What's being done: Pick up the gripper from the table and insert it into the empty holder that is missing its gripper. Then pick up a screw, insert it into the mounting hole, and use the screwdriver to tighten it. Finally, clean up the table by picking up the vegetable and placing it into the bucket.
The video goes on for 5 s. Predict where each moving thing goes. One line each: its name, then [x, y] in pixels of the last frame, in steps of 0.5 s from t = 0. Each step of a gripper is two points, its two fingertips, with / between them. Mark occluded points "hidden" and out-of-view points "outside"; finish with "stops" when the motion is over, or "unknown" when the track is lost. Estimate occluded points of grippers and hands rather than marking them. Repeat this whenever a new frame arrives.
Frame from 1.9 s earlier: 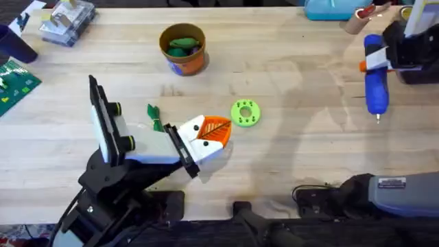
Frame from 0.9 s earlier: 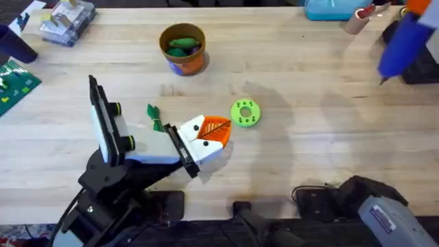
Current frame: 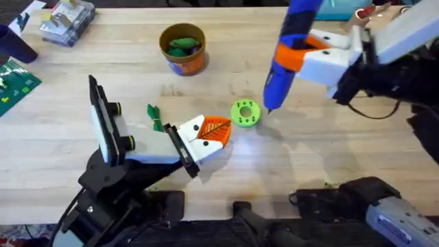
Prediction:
blue electric screwdriver: [291, 49] [255, 41] [209, 45] [201, 52] stops
robot's right gripper: [275, 47]/[276, 45] [239, 33]/[239, 31] [192, 38]/[192, 35] [181, 49]/[182, 47] [181, 52]/[182, 50] [181, 56]/[182, 53] stops

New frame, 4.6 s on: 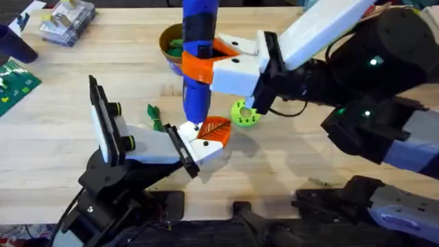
blue electric screwdriver: [199, 56] [201, 55] [202, 55] [204, 55] [205, 56] [207, 54] [211, 44] [224, 43] [262, 54] [291, 71] [299, 88]
robot's right gripper: [182, 55]/[183, 53] [183, 57]/[184, 55] [183, 57]/[184, 55] [188, 55]/[189, 53] [189, 57]/[190, 55] [189, 57]/[190, 55] [189, 39]/[190, 37] [205, 18]/[205, 16] [259, 53]/[260, 52] [290, 67]/[291, 65] [289, 85]/[290, 83]

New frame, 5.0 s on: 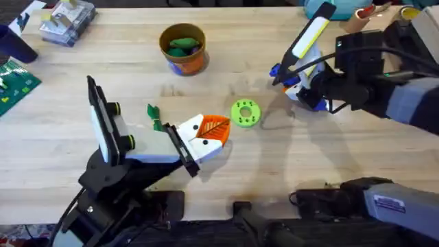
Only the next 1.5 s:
blue electric screwdriver: [299, 88] [290, 98] stops
robot's right gripper: [289, 85]/[290, 83] [279, 95]/[280, 94] [277, 99]/[283, 90] [272, 103]/[287, 78]

